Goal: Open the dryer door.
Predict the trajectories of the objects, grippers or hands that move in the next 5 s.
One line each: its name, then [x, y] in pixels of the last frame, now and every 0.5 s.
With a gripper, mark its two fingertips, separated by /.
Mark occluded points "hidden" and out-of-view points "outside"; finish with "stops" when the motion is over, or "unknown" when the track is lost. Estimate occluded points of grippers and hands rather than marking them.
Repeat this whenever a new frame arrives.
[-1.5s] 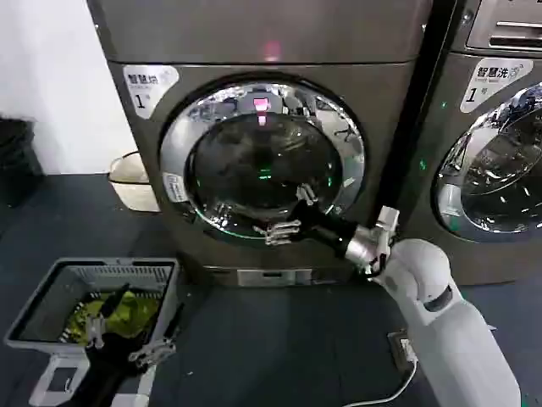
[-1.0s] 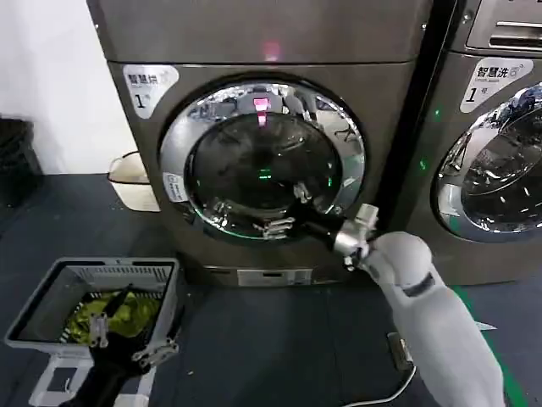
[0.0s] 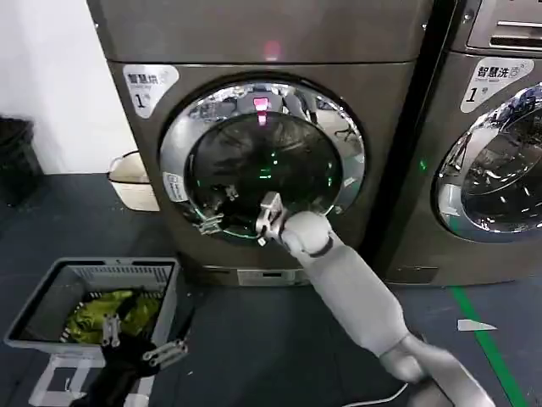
round chrome-rimmed dryer door: [263, 160] [262, 162] [261, 165] [258, 177] [257, 192] [267, 209] [279, 224] [281, 226] [297, 237] [331, 253] [377, 251]
left gripper: [142, 288]/[194, 309] [141, 286]/[191, 305] [139, 283]/[189, 301] [119, 279]/[163, 298] [82, 270]/[128, 282] [101, 247]/[142, 259] [139, 224]/[174, 243] [183, 209]/[212, 235] [224, 224]/[241, 266] [267, 254]/[292, 299] [324, 255]/[350, 302]
right gripper: [212, 187]/[185, 222] [199, 187]/[173, 223] [185, 188]/[161, 225] [186, 215]/[168, 259] [193, 240]/[185, 294] [214, 268]/[210, 329] [243, 293]/[250, 357] [275, 282]/[284, 340] [361, 240]/[351, 288] outside outside

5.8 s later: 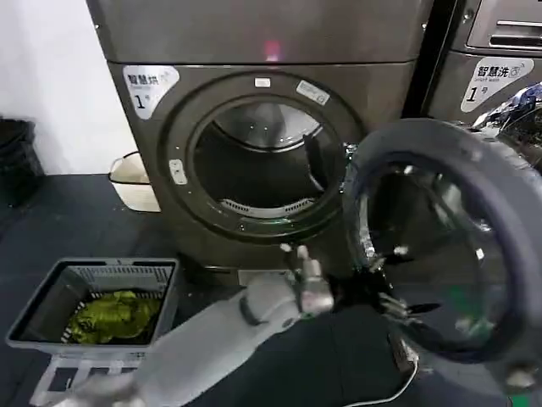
round chrome-rimmed dryer door: [450, 248] [468, 224] [467, 205] stops
left gripper: [415, 259]/[441, 305] [446, 238]/[477, 282] [443, 218]/[471, 257] [439, 220]/[466, 262] [437, 227]/[463, 274] [434, 233]/[460, 287] [318, 253]/[327, 303] [206, 266]/[201, 317] [141, 275]/[135, 323] [112, 279]/[103, 324] [94, 280]/[82, 324]

